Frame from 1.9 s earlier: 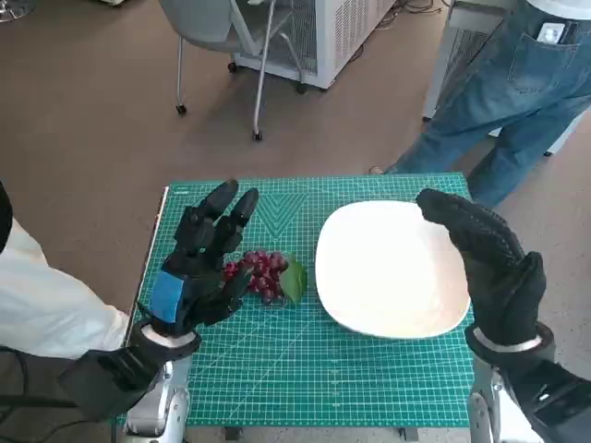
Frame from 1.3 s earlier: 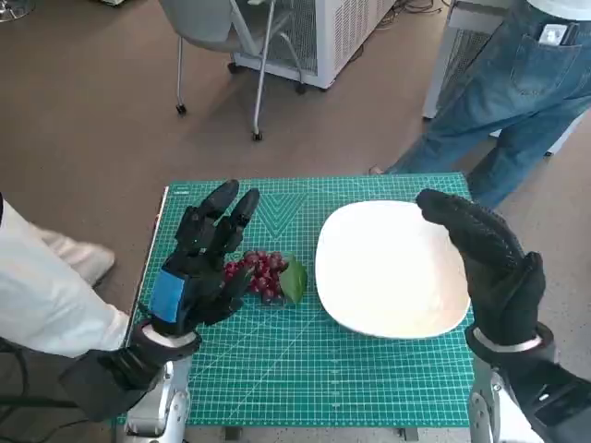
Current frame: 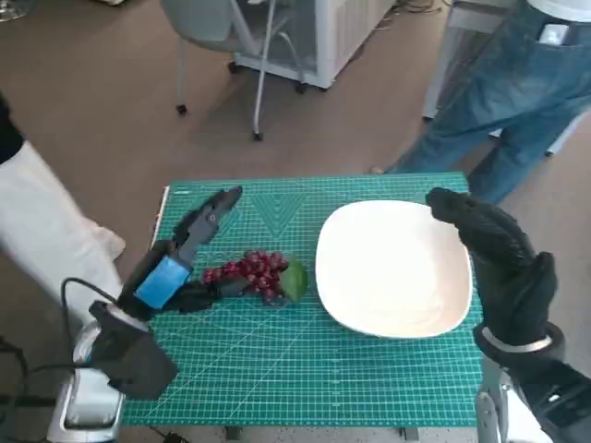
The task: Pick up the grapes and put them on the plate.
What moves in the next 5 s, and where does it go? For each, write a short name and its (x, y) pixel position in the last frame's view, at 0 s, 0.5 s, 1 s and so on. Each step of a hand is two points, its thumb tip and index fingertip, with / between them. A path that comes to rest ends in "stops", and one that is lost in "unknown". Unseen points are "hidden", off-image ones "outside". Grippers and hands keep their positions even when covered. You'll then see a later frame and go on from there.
left black robot hand with blue tape: (246, 282)/(239, 189) (256, 295)/(262, 209) (263, 300)/(276, 222) (271, 300)/(284, 228) (278, 297)/(287, 234) (281, 293)/(290, 239) (282, 289)/(290, 241) (282, 287)/(290, 244) (284, 284)/(292, 248) (285, 282)/(295, 254) (285, 281)/(295, 255)
right black-gloved robot hand: (547, 255)/(430, 195) (562, 256)/(443, 196) (565, 259)/(447, 196) stops
bystander's bare hand: outside outside outside (64, 135)/(37, 158) (93, 135)/(77, 152) (121, 130)/(116, 144) (125, 130)/(122, 145) stops

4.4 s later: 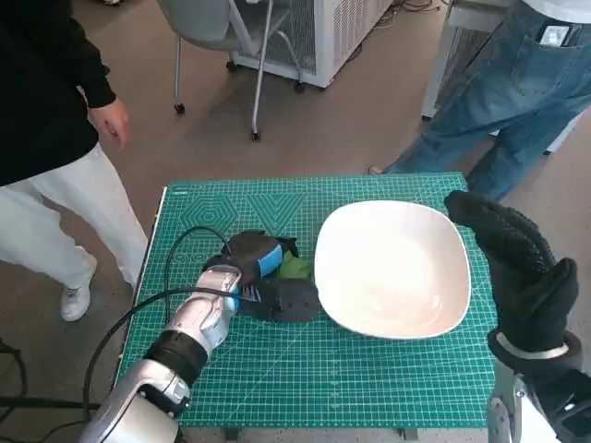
red grape bunch with green leaf: (266, 272) (266, 271) (264, 270) (261, 267) (259, 265) (257, 263) (257, 258) (269, 253) (311, 240) (365, 229) (393, 235)
left black robot hand with blue tape: (285, 282)/(295, 254) (285, 281)/(295, 255) (284, 281)/(295, 254) (281, 277)/(292, 250) (281, 275)/(292, 247) (281, 273)/(293, 245) (283, 269)/(296, 241) (295, 263)/(310, 235) (338, 251)/(354, 223) (392, 240)/(409, 211) (419, 246)/(436, 217)
right black-gloved robot hand: (568, 260)/(448, 197) (567, 259)/(447, 197) (565, 258)/(446, 197) (565, 258)/(446, 197) (565, 258)/(445, 197) (564, 258)/(445, 197) (562, 258)/(443, 196) (563, 259)/(445, 196) (574, 263)/(453, 196) (589, 270)/(468, 198) (589, 277)/(483, 200)

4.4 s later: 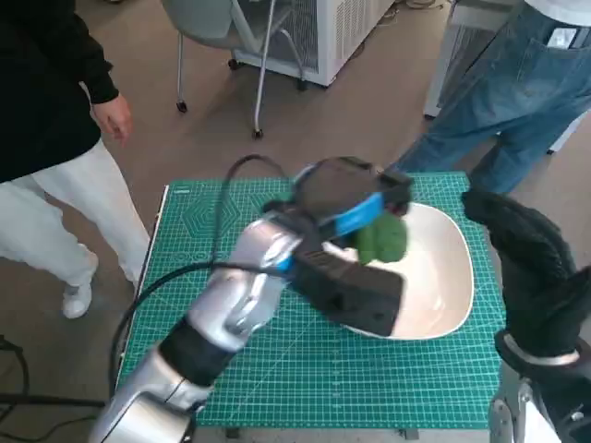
red grape bunch with green leaf: (359, 228) (388, 234) (416, 240) (422, 242) (415, 251) (412, 263) stops
left black robot hand with blue tape: (387, 239)/(404, 209) (413, 245)/(430, 216) (440, 251)/(457, 222) (445, 253)/(466, 218) (435, 254)/(461, 206) (424, 250)/(453, 189) (394, 204)/(414, 144) (335, 187)/(350, 137) (274, 216)/(285, 157) (240, 243)/(246, 171) (236, 250)/(244, 174)
right black-gloved robot hand: (589, 269)/(465, 197) (589, 275)/(480, 200) (589, 282)/(495, 202) (589, 285)/(501, 203) (589, 284)/(500, 203) (589, 282)/(499, 201) (589, 274)/(491, 195) (589, 267)/(481, 189) (586, 256)/(468, 184) (573, 246)/(456, 178) (564, 243)/(451, 179)
bystander's bare hand: (128, 129)/(124, 145) (127, 130)/(123, 146) (126, 132)/(121, 146) (128, 131)/(124, 146) (131, 131)/(127, 146) (130, 132)/(125, 147) (120, 131)/(114, 145) (109, 128)/(103, 143) (104, 127)/(100, 143) (98, 132)/(95, 150) (90, 132)/(81, 150)

